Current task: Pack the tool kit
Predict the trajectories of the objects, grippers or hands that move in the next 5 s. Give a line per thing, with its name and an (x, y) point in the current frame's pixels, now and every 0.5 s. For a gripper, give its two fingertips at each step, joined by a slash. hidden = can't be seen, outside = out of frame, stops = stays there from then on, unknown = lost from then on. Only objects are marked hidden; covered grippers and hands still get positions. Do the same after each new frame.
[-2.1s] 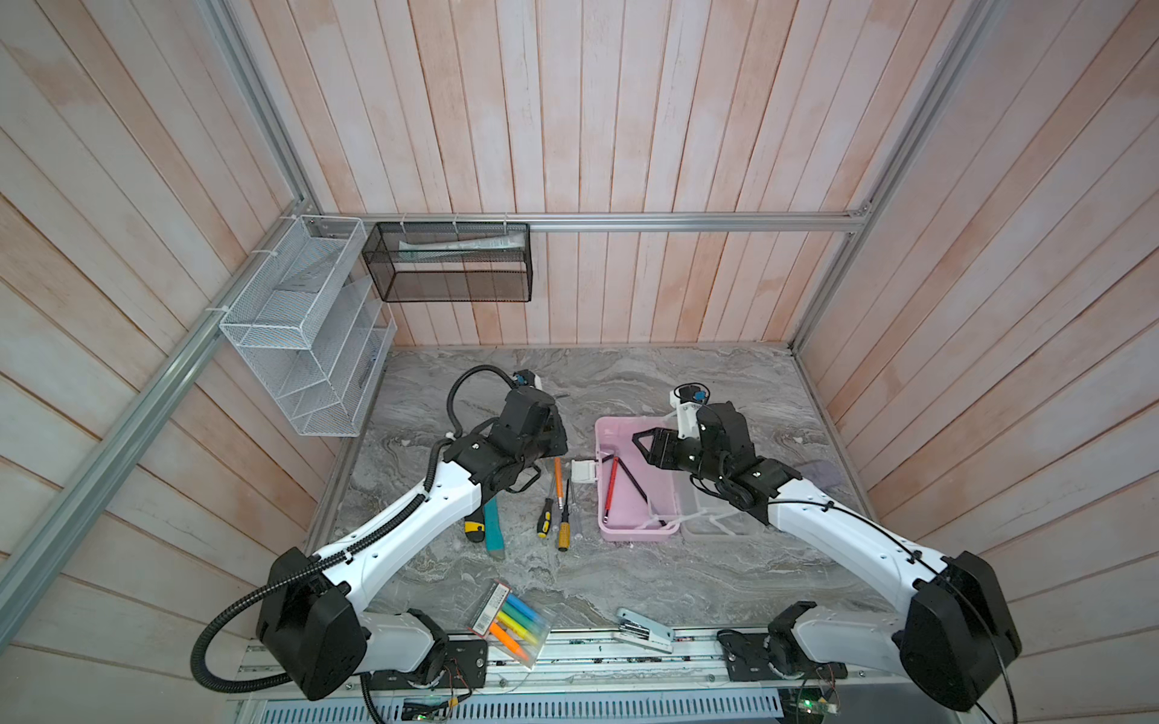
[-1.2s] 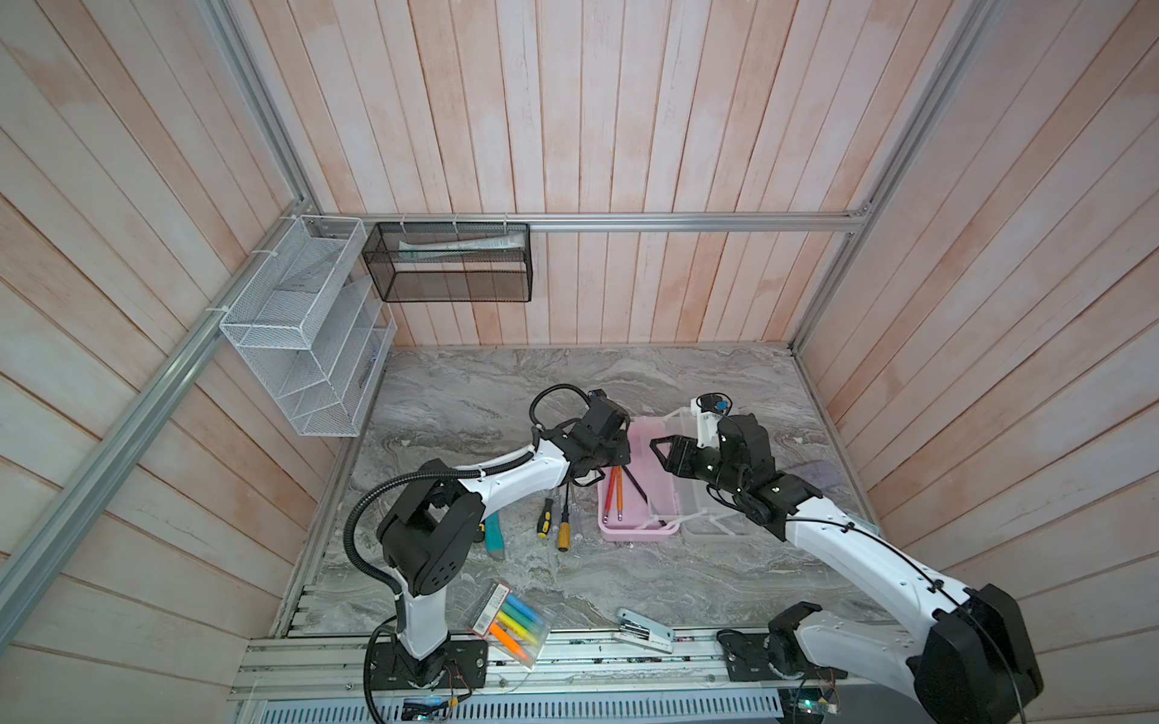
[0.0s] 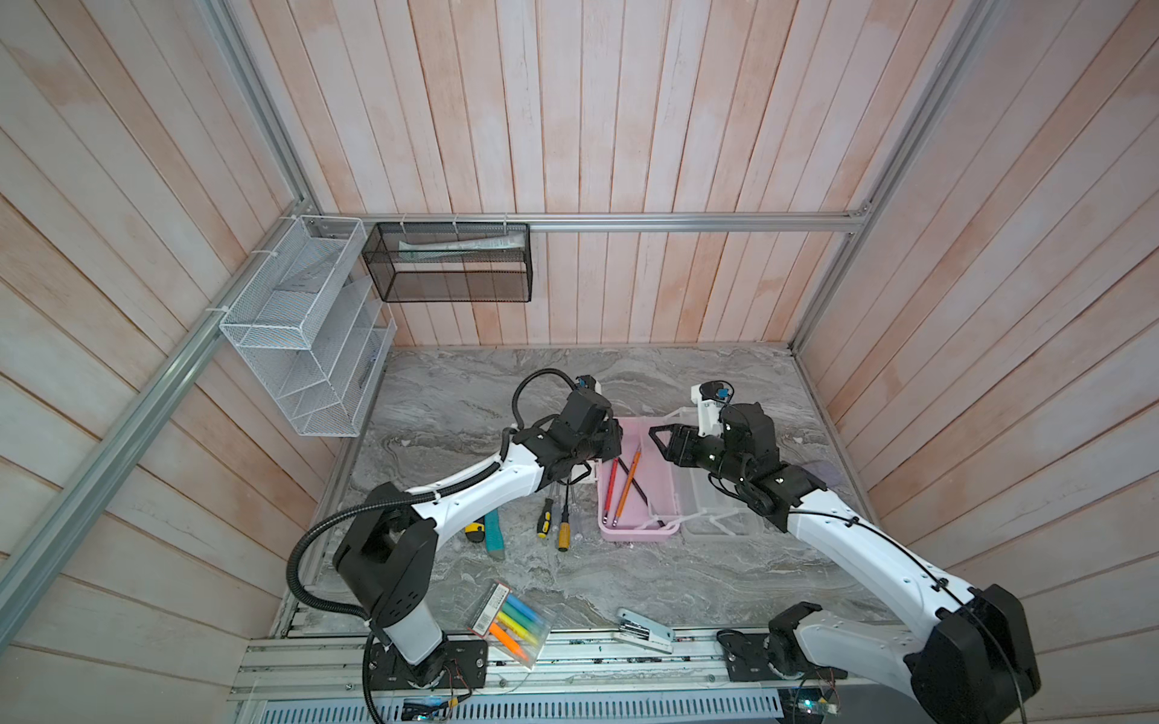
left gripper: (607, 454)/(621, 454) (561, 489)/(576, 489) (532, 509)/(549, 509) (540, 509)/(556, 509) (502, 509)/(520, 509) (484, 511)/(503, 511) (473, 515)/(493, 515) stops
right gripper: (648, 431)/(665, 458) (603, 453)/(621, 480) (589, 474)/(605, 501) (592, 482)/(609, 507) (589, 483)/(607, 507) (590, 479)/(608, 504) (591, 474)/(610, 499) stops

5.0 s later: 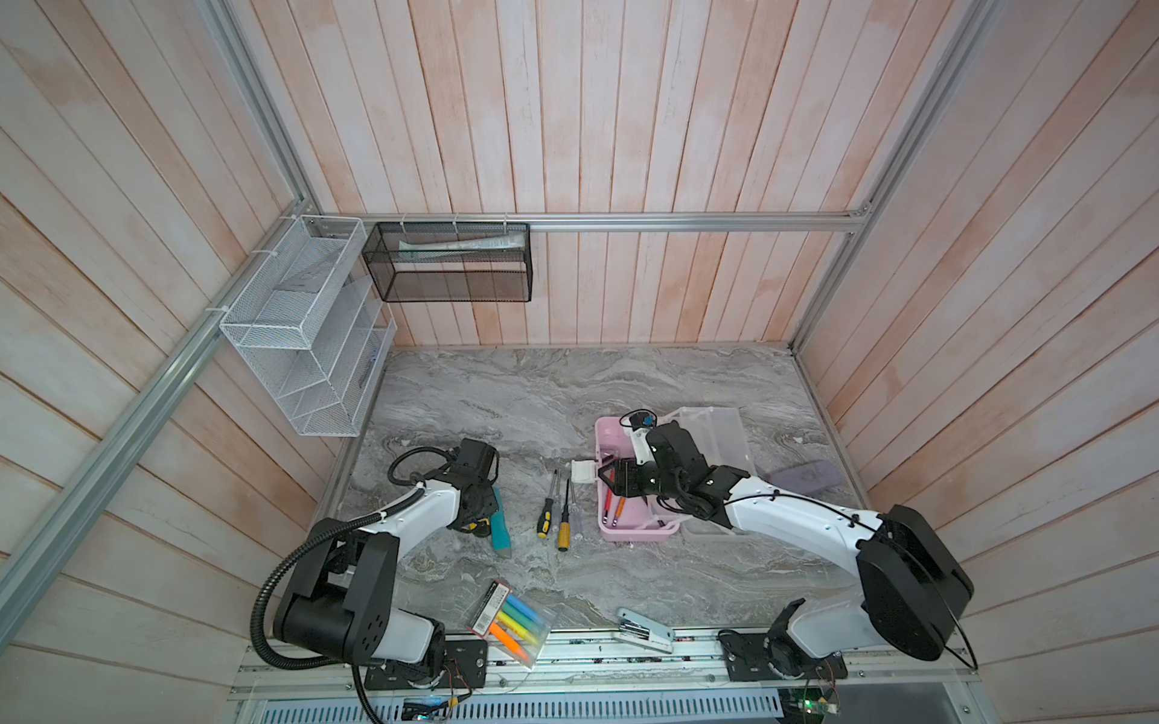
yellow and black utility knife: (480, 507) (489, 478) (604, 438) (666, 451) (671, 460) (677, 464) stops
left gripper: (474, 507)/(489, 507) (484, 484)/(499, 484) (595, 448)/(611, 448) (657, 456)/(674, 456) (662, 464)/(678, 464) (657, 464)/(677, 464) (630, 453)/(649, 452) (565, 480)/(581, 482) (512, 512)/(530, 516) (502, 514)/(520, 518) (502, 516)/(519, 519)
right gripper: (598, 471)/(616, 494) (606, 459)/(624, 483) (665, 419)/(681, 450) (686, 414)/(703, 449) (686, 425)/(703, 458) (685, 428)/(701, 460) (679, 422)/(696, 455) (642, 436)/(659, 466) (612, 454)/(630, 480) stops

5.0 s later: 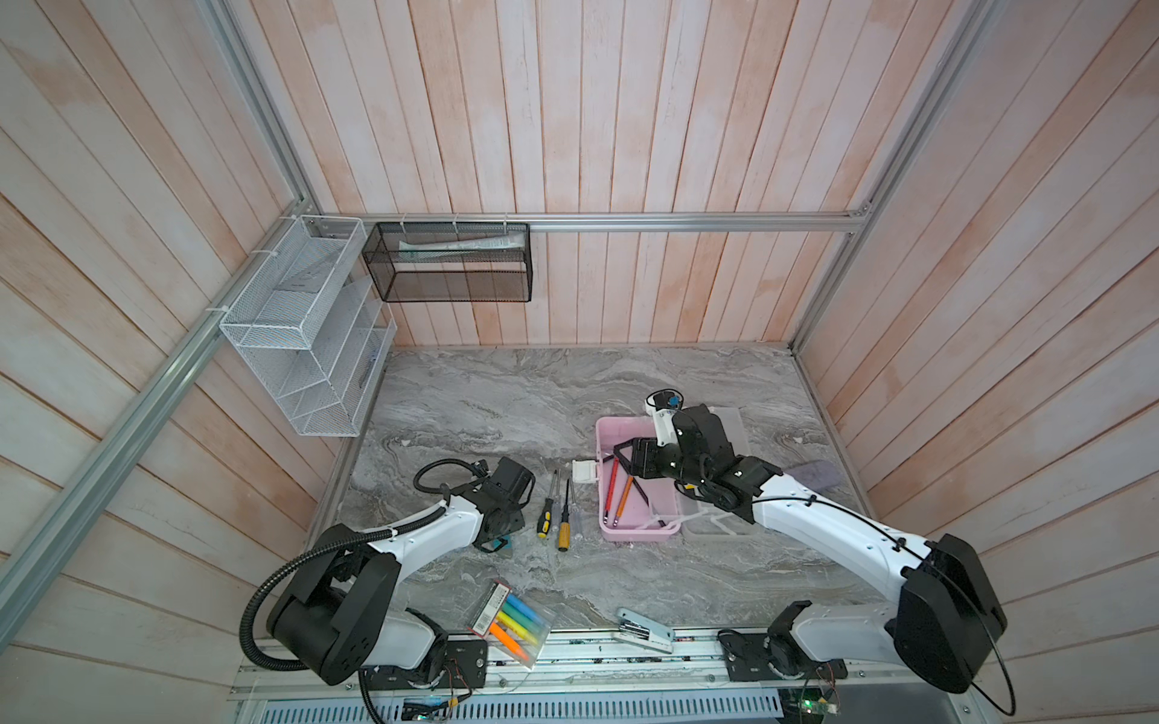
teal utility knife: (498, 521) (505, 517) (508, 514) (527, 498) (595, 474) (655, 454) (660, 463) stops
left gripper: (502, 516)/(520, 519) (502, 516)/(514, 517) (503, 512)/(516, 514) (521, 497)/(534, 498) (589, 474)/(602, 475) (649, 455)/(662, 455) (655, 464)/(669, 464) (657, 464)/(675, 464) (595, 466)/(612, 466) (542, 497)/(558, 498) (544, 502)/(561, 504)
right gripper: (614, 447)/(632, 474) (616, 445)/(634, 472) (618, 443)/(636, 471) (627, 437)/(643, 464) (658, 427)/(673, 457) (685, 419)/(699, 451) (686, 425)/(700, 456) (686, 424)/(702, 457) (648, 426)/(665, 457) (622, 438)/(639, 469) (619, 439)/(635, 470)

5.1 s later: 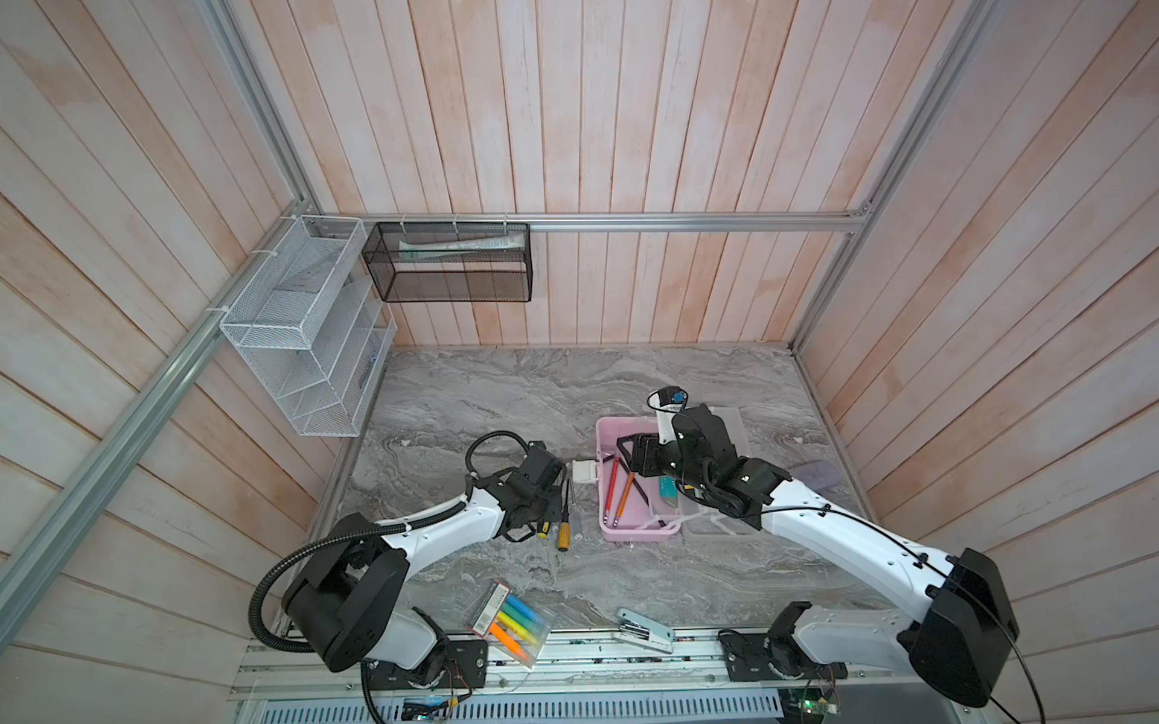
black and yellow screwdriver: (547, 505) (547, 505) (547, 505) (548, 504) (549, 501) hidden (610, 433) (659, 444) (708, 454) (710, 459) (713, 464)
left gripper: (545, 503)/(561, 505) (546, 508)/(561, 509) (547, 508)/(559, 510) (548, 505)/(557, 507) (549, 496)/(559, 498) (568, 472)/(577, 473) (613, 454)/(622, 454) (660, 459)/(669, 459) (706, 463)/(715, 463) (695, 457)/(707, 456) (685, 451)/(698, 449)
right gripper: (618, 440)/(634, 471) (616, 440)/(633, 471) (620, 440)/(635, 471) (624, 440)/(639, 471) (632, 435)/(647, 466) (659, 422)/(674, 453) (695, 415)/(708, 446) (710, 421)/(723, 453) (726, 427)/(737, 460) stops

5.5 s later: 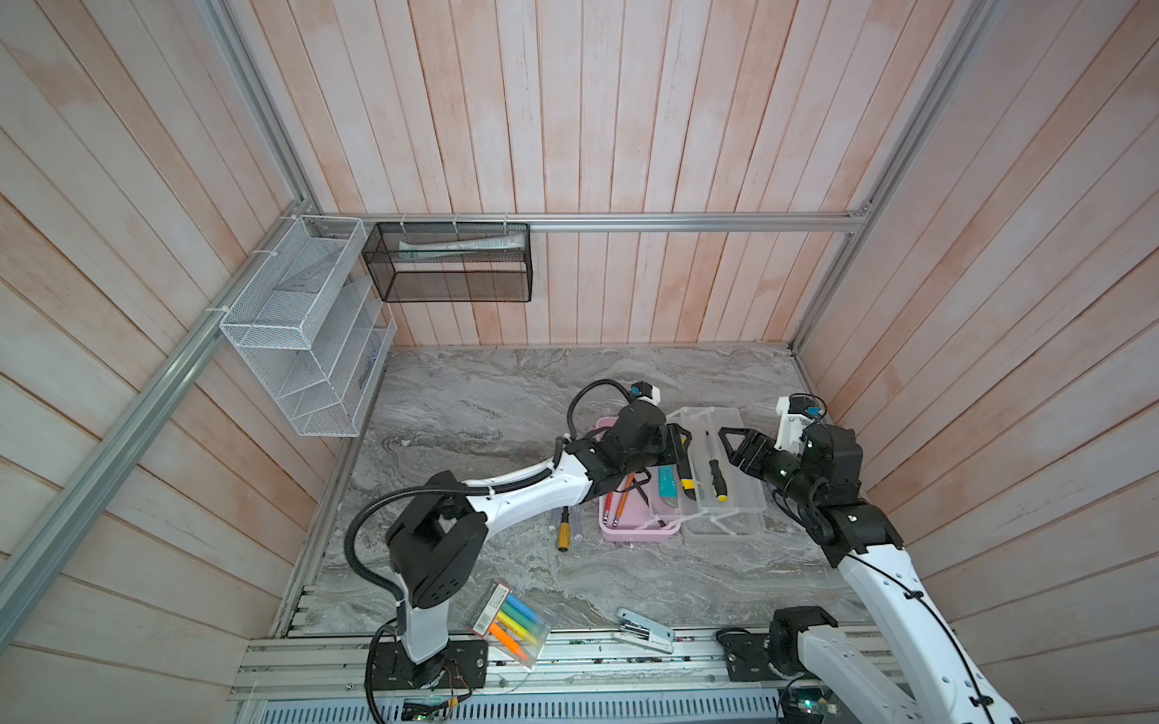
left gripper: (674, 445)/(690, 442) (583, 472)/(597, 472) (558, 494)/(572, 496) (560, 502)/(575, 504) (565, 505)/(577, 507) (566, 501)/(573, 503) (565, 486)/(573, 488) (596, 451)/(603, 451) (664, 443)/(671, 443) (696, 458)/(703, 458) (706, 466)/(715, 464)
right gripper: (719, 429)/(732, 462) (655, 439)/(671, 470) (632, 438)/(646, 467) (632, 434)/(646, 465) (631, 434)/(646, 464) (633, 434)/(648, 463) (641, 427)/(657, 457) (676, 412)/(690, 444) (723, 409)/(734, 442) (731, 419)/(740, 453) (729, 427)/(738, 460)

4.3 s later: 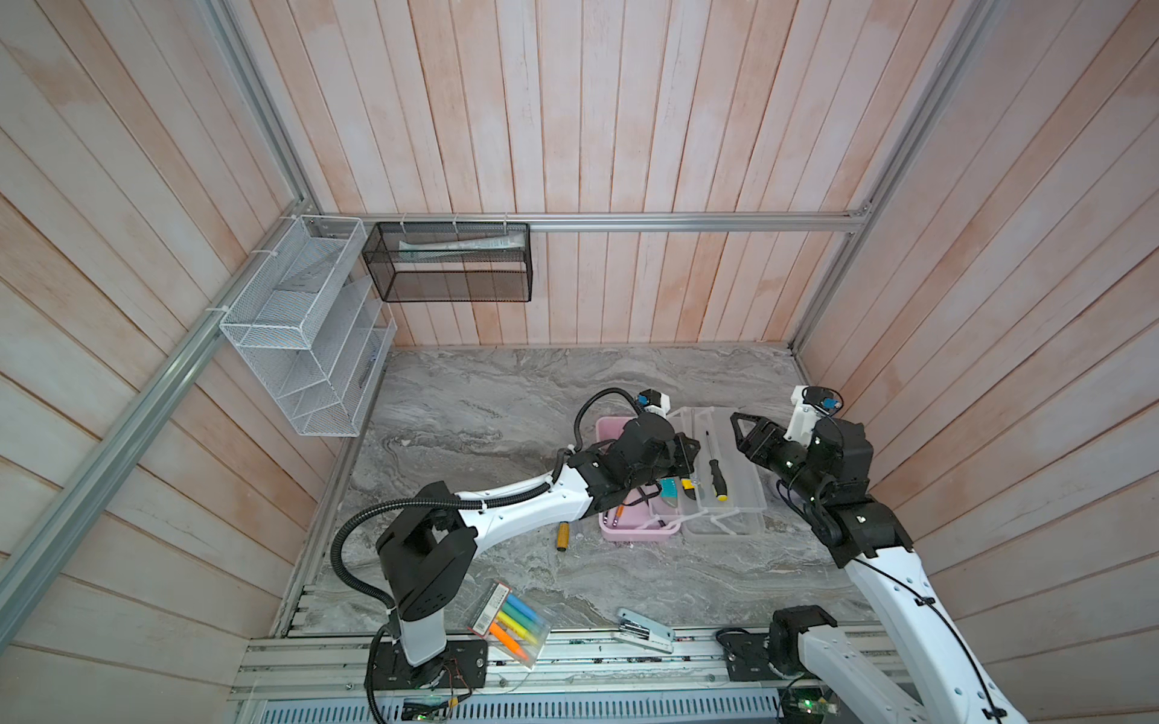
left gripper: (690, 454)/(697, 454) (704, 463)/(712, 463) (708, 469)/(721, 465) (676, 470)/(693, 465) (591, 501)/(607, 501) (568, 517)/(585, 520) (564, 525)/(582, 529) (564, 527)/(579, 530) (562, 525)/(575, 528) (557, 521)/(570, 525) (554, 519)/(567, 523)
right gripper: (732, 414)/(741, 449) (730, 425)/(739, 460) (728, 429)/(737, 462) (719, 431)/(729, 464) (683, 432)/(695, 465) (673, 435)/(685, 470) stops

